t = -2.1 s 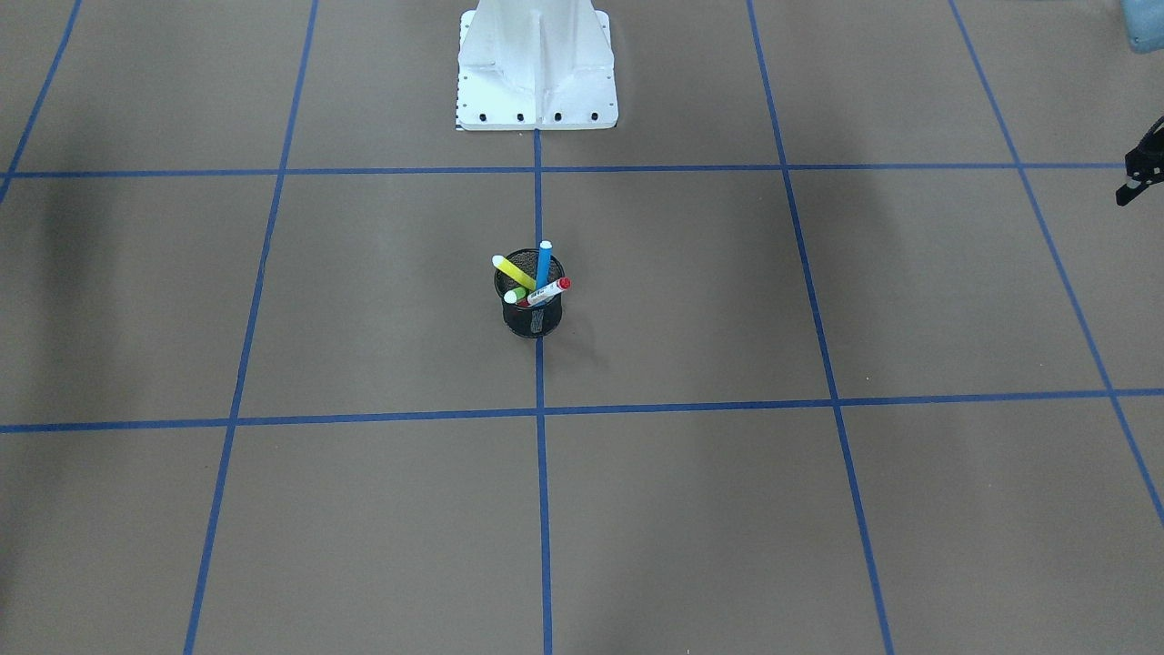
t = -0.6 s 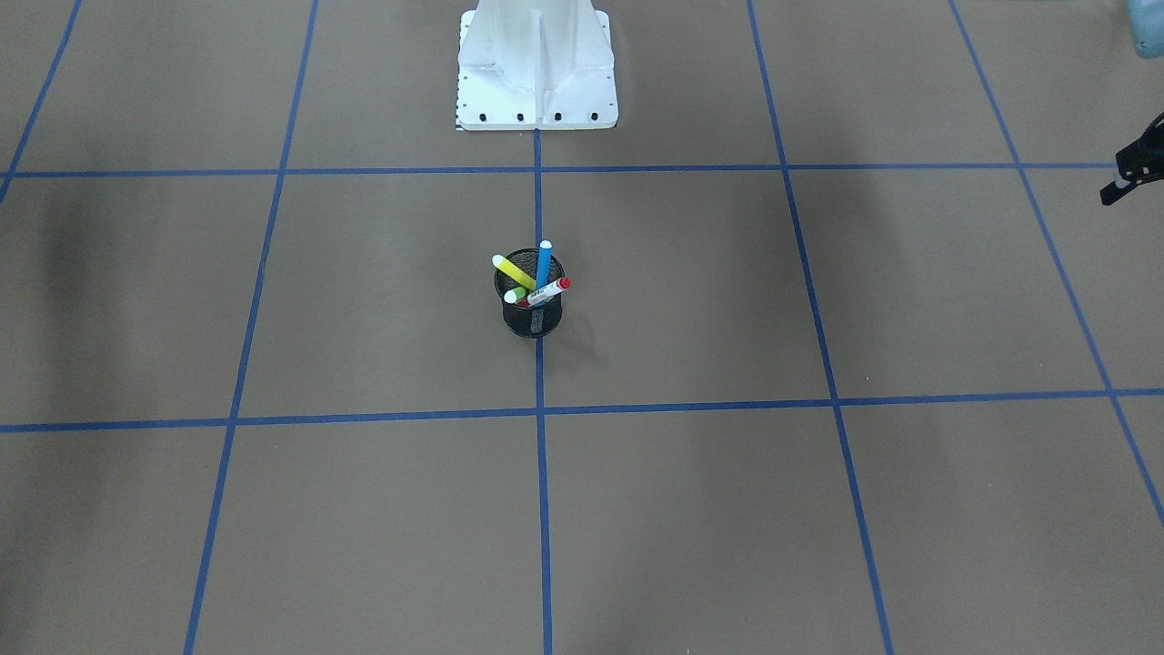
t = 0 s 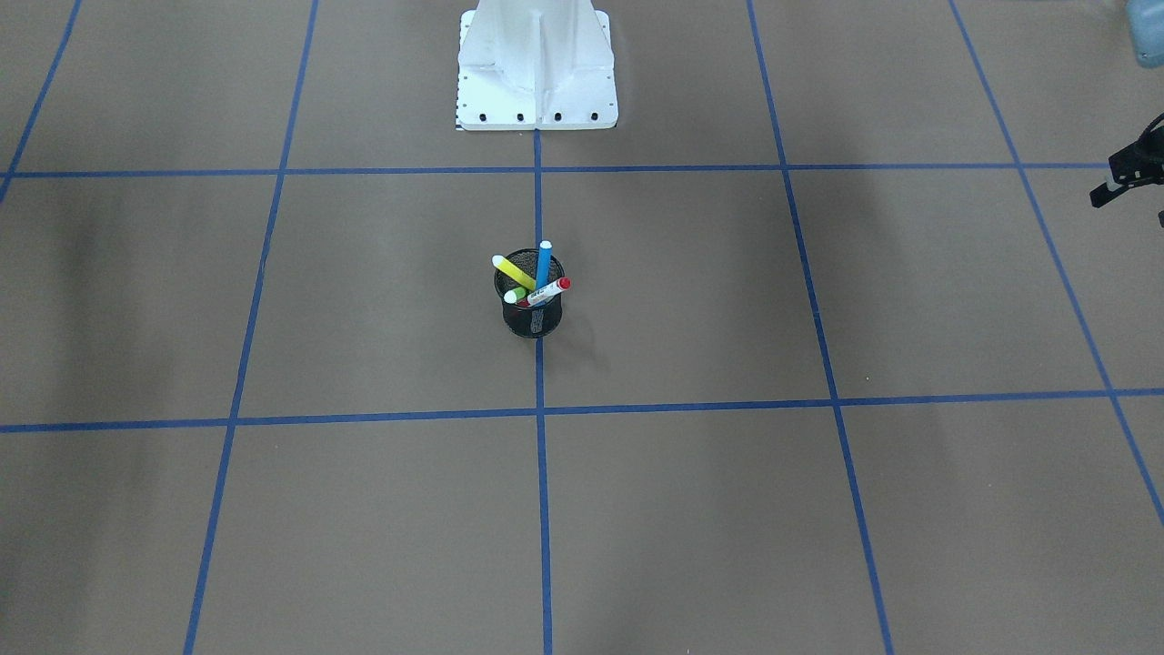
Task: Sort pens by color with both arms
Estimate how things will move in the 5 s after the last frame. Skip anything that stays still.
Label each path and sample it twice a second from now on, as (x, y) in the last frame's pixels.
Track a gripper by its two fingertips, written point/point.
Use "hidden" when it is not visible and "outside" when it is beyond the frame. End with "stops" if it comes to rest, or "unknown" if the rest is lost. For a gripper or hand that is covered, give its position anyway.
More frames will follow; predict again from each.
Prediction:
robot's right gripper: outside (202, 234)/(138, 240) (441, 205)/(378, 203) (558, 204)/(493, 197) (575, 229)/(515, 221) (567, 249)/(514, 243) (562, 254)/(524, 251) (564, 255)/(529, 253) (564, 258)/(529, 256) (562, 261)/(533, 260) (557, 258)/(545, 258)

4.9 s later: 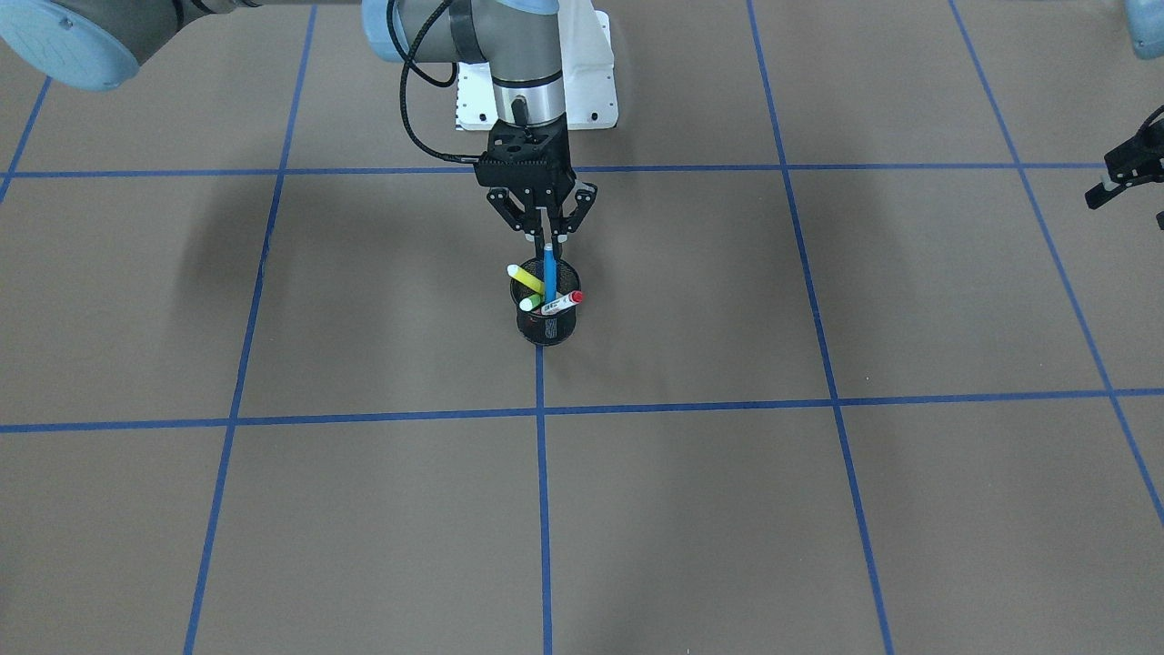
blue pen: (549, 287) (540, 260) (531, 233) (490, 283) (414, 423) (414, 487) (435, 525) (446, 511) (455, 499) stops
robot's left gripper: (1157, 225)/(1091, 204) (1155, 225)/(1090, 204) (1155, 224)/(1090, 204) (1154, 223)/(1089, 203) (1153, 222)/(1088, 201) (1153, 221)/(1087, 200) (1153, 221)/(1088, 201) (1152, 223)/(1086, 202) (1118, 234)/(1053, 217) (965, 258)/(899, 253) (793, 274)/(729, 278)
robot's right gripper: (557, 259)/(544, 259) (558, 237)/(544, 237) (549, 185)/(535, 186) (483, 206)/(468, 206) (405, 364)/(390, 361) (399, 493)/(385, 491) (445, 481)/(431, 480) (456, 461)/(443, 461) (477, 420)/(421, 423) (431, 373)/(364, 383) (309, 363)/(247, 368)

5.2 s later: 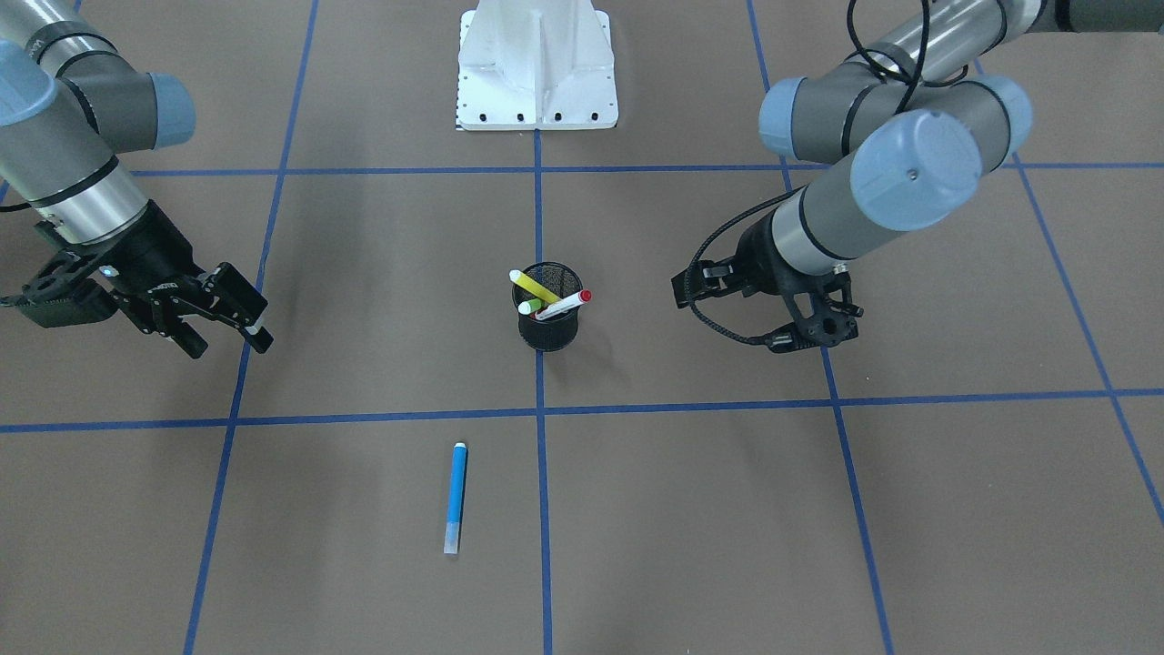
white marker with red cap: (557, 309) (557, 309) (557, 309) (557, 309) (555, 307) (550, 299) (546, 291) (539, 297) (528, 343) (519, 392) (514, 449)
robot's left gripper: (743, 290)/(683, 299) (661, 303)/(607, 314) (623, 292)/(573, 301) (604, 288)/(562, 292) (599, 291)/(564, 294) (593, 294)/(562, 297) (579, 293)/(568, 294) (567, 266)/(556, 266) (564, 286)/(551, 285) (547, 360)/(533, 360) (520, 412)/(506, 414)
robot's right gripper: (269, 350)/(209, 355) (220, 318)/(161, 324) (209, 316)/(149, 321) (204, 320)/(144, 325) (202, 322)/(142, 326) (199, 323)/(139, 327) (197, 323)/(137, 327) (197, 323)/(137, 327) (197, 324)/(136, 327) stops

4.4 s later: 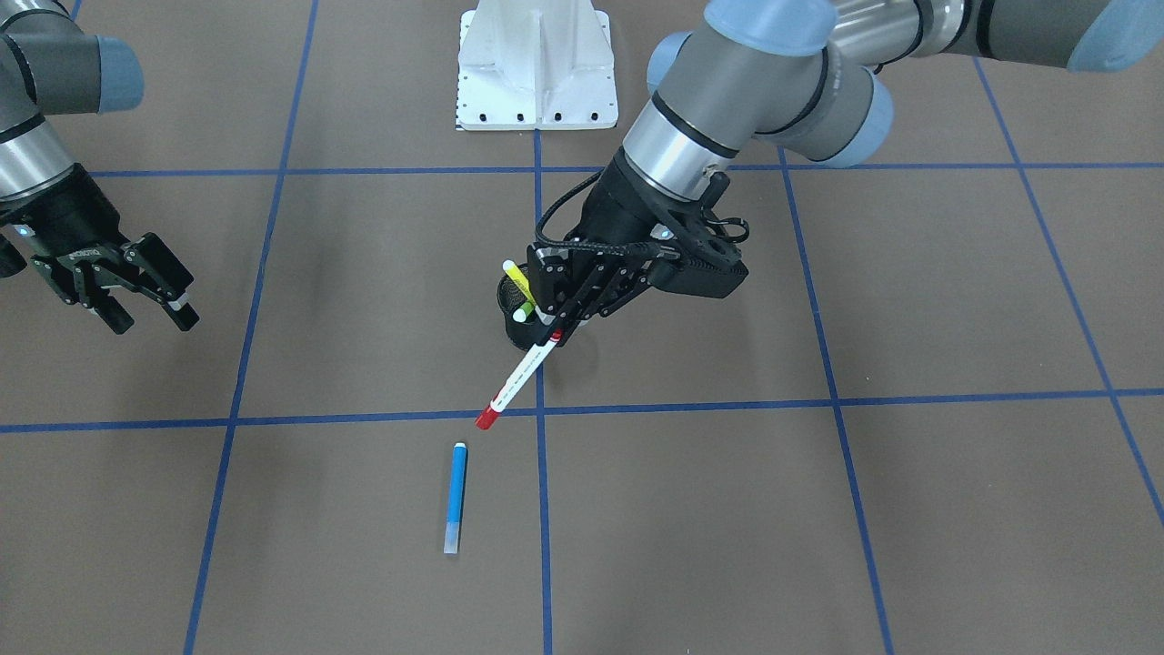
white marker with red cap: (520, 377) (516, 434) (511, 490) (509, 509) (512, 507) (516, 502) stops
robot's left gripper: (552, 340)/(538, 339) (530, 401)/(516, 402) (517, 443)/(503, 447) (518, 466)/(504, 469) (519, 470)/(505, 472) (535, 460)/(480, 467) (525, 439)/(441, 442) (658, 415)/(578, 415) (865, 380)/(795, 376) (999, 370)/(930, 363) (1026, 355)/(958, 348)
robot's right gripper: (192, 328)/(132, 331) (190, 330)/(129, 333) (192, 331)/(131, 333) (196, 333)/(135, 335) (198, 333)/(137, 335) (203, 335)/(142, 336) (242, 338)/(182, 340) (361, 340)/(311, 335) (500, 307)/(446, 294) (540, 298)/(475, 287) (530, 319)/(466, 314)

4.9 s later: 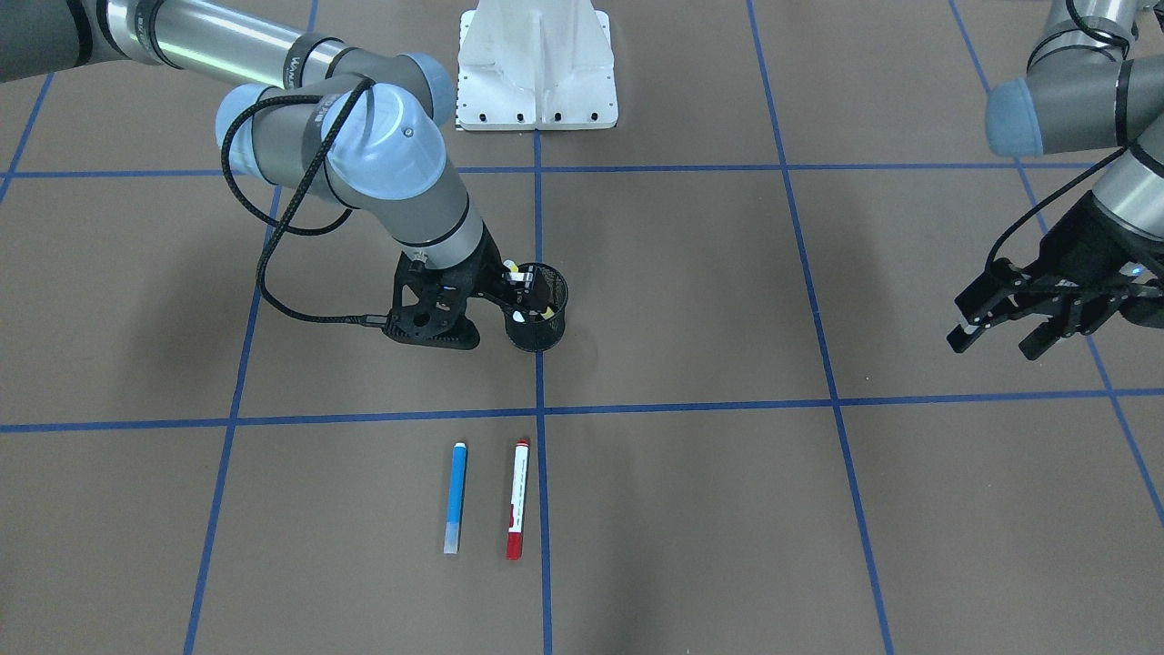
green pen: (533, 307) (533, 307) (533, 307) (533, 307) (533, 307) (533, 307) (533, 307) (534, 306) (535, 306) (551, 367) (571, 442)
robot's left gripper: (1023, 356)/(956, 349) (1046, 332)/(978, 322) (1049, 327)/(982, 318) (1049, 324)/(983, 316) (1048, 322)/(981, 313) (1047, 322)/(981, 312) (1046, 321)/(978, 310) (1041, 316)/(975, 307) stops
robot's right gripper: (531, 318)/(467, 312) (539, 322)/(474, 316) (558, 332)/(494, 325) (552, 333)/(495, 327) (542, 331)/(500, 326) (538, 327)/(506, 323) (532, 324)/(513, 322) (527, 316)/(513, 315) (530, 302)/(515, 302) (541, 347)/(524, 348) (583, 435)/(566, 435)

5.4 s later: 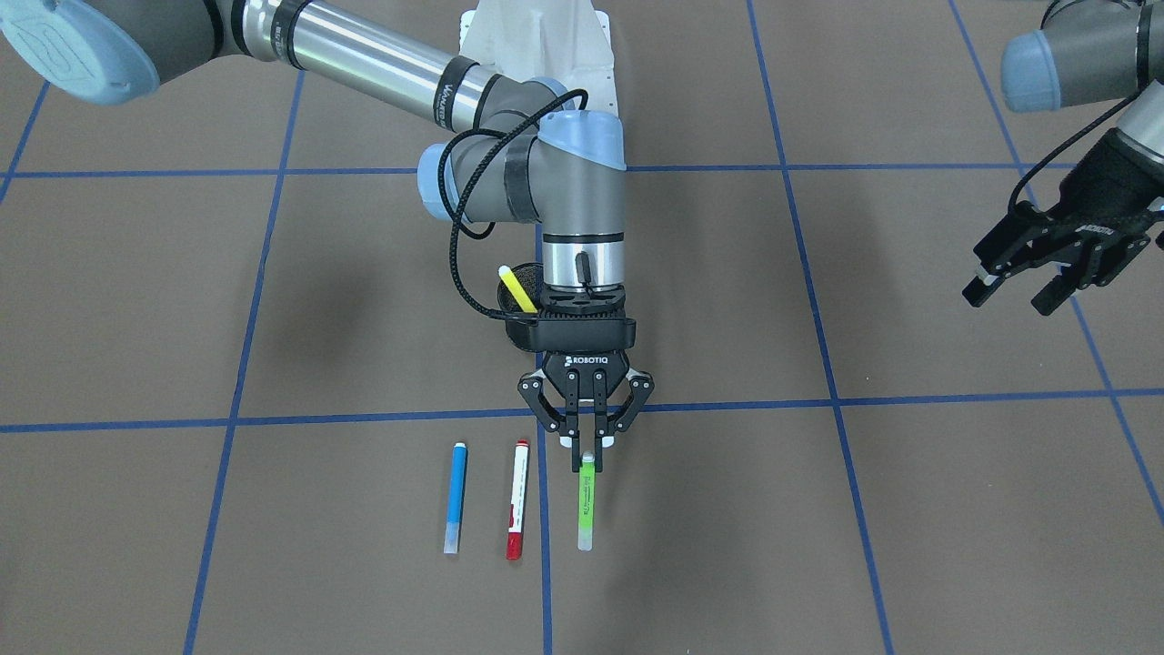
green pen: (586, 495) (579, 509) (576, 513) (571, 511) (561, 489) (539, 485) (526, 482) stops
robot's left gripper: (1036, 312)/(971, 303) (1032, 314)/(967, 306) (1031, 316)/(966, 308) (1030, 317)/(965, 308) (1030, 318)/(965, 310) (1017, 321)/(953, 315) (912, 311)/(845, 318) (755, 285)/(683, 299) (606, 276)/(533, 294) (532, 268)/(464, 295) (535, 262)/(478, 292)
robot's right gripper: (595, 472)/(578, 472) (588, 488)/(572, 488) (583, 494)/(568, 494) (584, 494)/(568, 493) (596, 492)/(566, 491) (623, 468)/(556, 472) (535, 432)/(457, 436) (325, 392)/(248, 392) (151, 373)/(72, 378) (122, 367)/(43, 372) (121, 367)/(42, 372)

